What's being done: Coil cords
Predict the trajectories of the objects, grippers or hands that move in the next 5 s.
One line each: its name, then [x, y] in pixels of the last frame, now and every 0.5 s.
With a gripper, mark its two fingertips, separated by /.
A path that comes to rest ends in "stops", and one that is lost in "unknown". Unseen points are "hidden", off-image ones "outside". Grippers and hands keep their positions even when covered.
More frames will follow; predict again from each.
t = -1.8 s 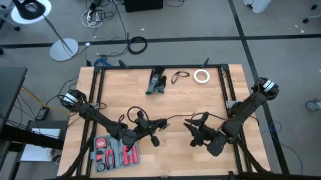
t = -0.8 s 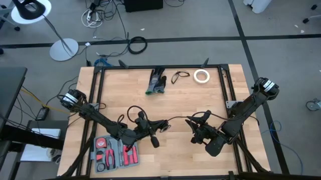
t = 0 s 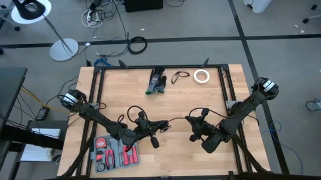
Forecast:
thin black cord: [173, 122] [173, 120] [175, 115] [176, 113] [175, 113] [174, 114] [174, 115] [174, 116] [174, 117] [173, 119] [173, 121]
robot's left gripper: [164, 122]/[164, 122] [166, 115]/[166, 115] [172, 109]/[172, 109] [174, 103]/[174, 103] [175, 106]/[175, 106] [175, 106]/[175, 106] [175, 107]/[175, 107] [175, 110]/[175, 110] [175, 112]/[175, 112] [172, 114]/[172, 114] [172, 117]/[172, 117]
robot's right gripper: [186, 117]/[186, 117] [185, 118]/[185, 118] [177, 117]/[177, 117] [172, 119]/[173, 119] [170, 119]/[170, 119] [168, 118]/[168, 118] [166, 119]/[166, 119] [170, 118]/[170, 118] [172, 118]/[172, 118] stops

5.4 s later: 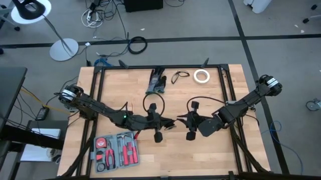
thin black cord: [173, 125] [174, 125] [174, 125] [175, 125] [175, 125] [176, 125] [176, 124] [176, 123] [176, 121] stops
robot's left gripper: [172, 122]/[172, 122] [173, 120]/[173, 120] [172, 120]/[172, 120] [173, 118]/[173, 118] [173, 118]/[173, 118] [173, 118]/[173, 118] [173, 118]/[173, 118] [174, 118]/[174, 118] [174, 116]/[174, 116] [175, 112]/[175, 112] [176, 112]/[176, 112]
robot's right gripper: [177, 118]/[177, 116] [179, 118]/[179, 118] [184, 120]/[184, 119] [187, 126]/[187, 125] [191, 133]/[192, 128] [192, 133]/[193, 129] [192, 131]/[192, 127] [192, 128]/[192, 126] [190, 126]/[190, 126] [176, 127]/[176, 126] [169, 127]/[169, 127]

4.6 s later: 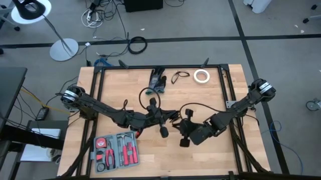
thin black cord: [176, 119] [174, 120] [172, 122] [173, 123] [175, 123] [177, 124] [178, 126] stops
robot's left gripper: [176, 112]/[176, 112] [176, 112]/[176, 112] [174, 114]/[174, 114] [173, 118]/[173, 118] [174, 121]/[174, 121] [177, 120]/[177, 120] stops
robot's right gripper: [173, 125]/[173, 125] [169, 128]/[169, 128] [169, 128]/[169, 128] [173, 123]/[173, 123] [179, 121]/[179, 121] [182, 120]/[182, 120] [180, 123]/[181, 120] [189, 120]/[189, 119] [189, 129]/[190, 126] [196, 135]/[197, 130] [195, 133]/[195, 128]

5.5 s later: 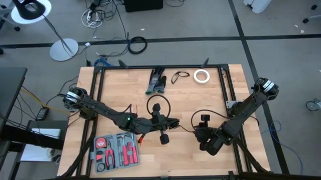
thin black cord: [179, 127] [179, 126] [178, 125] [177, 121] [177, 119] [178, 120] [178, 124] [179, 126] [180, 124] [181, 125] [180, 127]
robot's left gripper: [177, 120]/[177, 120] [177, 120]/[177, 120] [178, 119]/[178, 119] [178, 115]/[178, 115] [181, 110]/[181, 110] [180, 113]/[180, 113] [178, 119]/[178, 119] [178, 122]/[178, 122] [181, 120]/[181, 120] [184, 118]/[184, 118] [182, 121]/[182, 121]
robot's right gripper: [193, 132]/[194, 127] [193, 130]/[193, 130] [187, 128]/[187, 128] [180, 129]/[180, 129] [174, 130]/[174, 130] [172, 127]/[172, 127] [180, 124]/[180, 124] [186, 122]/[186, 122] [184, 122]/[184, 122] [179, 124]/[179, 123] [181, 127]/[181, 127]

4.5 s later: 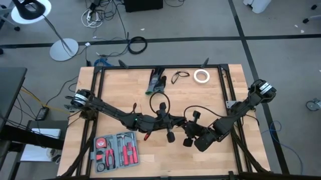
thin black cord: [181, 125] [180, 127] [181, 129] [181, 127] [181, 126] [182, 125] [182, 122] [182, 120] [182, 119] [182, 118] [184, 115]
robot's left gripper: [184, 118]/[184, 118] [182, 121]/[182, 121] [181, 123]/[181, 123] [180, 124]/[180, 124] [182, 118]/[182, 118] [182, 116]/[182, 116] [179, 114]/[179, 114] [176, 116]/[176, 116] [176, 117]/[176, 117] [176, 115]/[176, 115] [177, 114]/[177, 114]
robot's right gripper: [179, 124]/[179, 123] [181, 127]/[181, 127] [181, 130]/[181, 130] [185, 129]/[185, 128] [182, 129]/[182, 129] [183, 131]/[183, 131] [181, 133]/[181, 133] [182, 130]/[182, 129] [186, 123]/[187, 122] [188, 120]/[189, 115] [188, 119]/[189, 114]

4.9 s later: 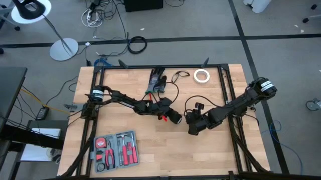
thin black cord: [184, 116] [184, 114] [185, 112] [185, 111] stops

